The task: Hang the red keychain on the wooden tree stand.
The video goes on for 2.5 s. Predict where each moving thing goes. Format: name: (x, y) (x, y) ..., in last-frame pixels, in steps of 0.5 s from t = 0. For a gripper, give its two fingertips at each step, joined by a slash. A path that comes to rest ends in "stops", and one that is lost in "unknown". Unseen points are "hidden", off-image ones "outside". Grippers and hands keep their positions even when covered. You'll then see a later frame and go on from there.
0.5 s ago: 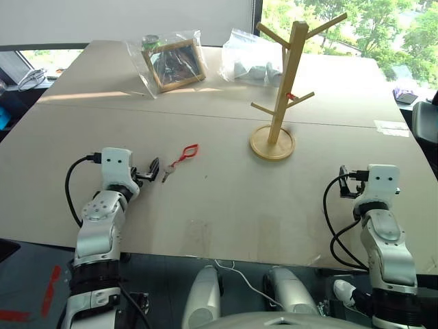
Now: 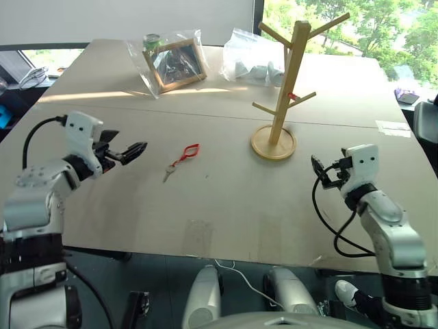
red keychain with key: (181, 160) (181, 160) (182, 156) (190, 156) (276, 108) (288, 106)
wooden picture frame in plastic bag: (172, 64) (167, 64) (172, 64) (174, 65) (172, 72) (175, 81)
left gripper: (147, 143)/(119, 131) (185, 166)/(171, 147) (186, 154)/(183, 150) (195, 155)/(192, 151) (272, 104)/(270, 99) (285, 103)/(283, 97)
right gripper: (312, 155)/(343, 149) (258, 190)/(274, 166) (257, 189)/(274, 165) (271, 184)/(290, 164) (303, 145)/(336, 126) (303, 147)/(338, 131)

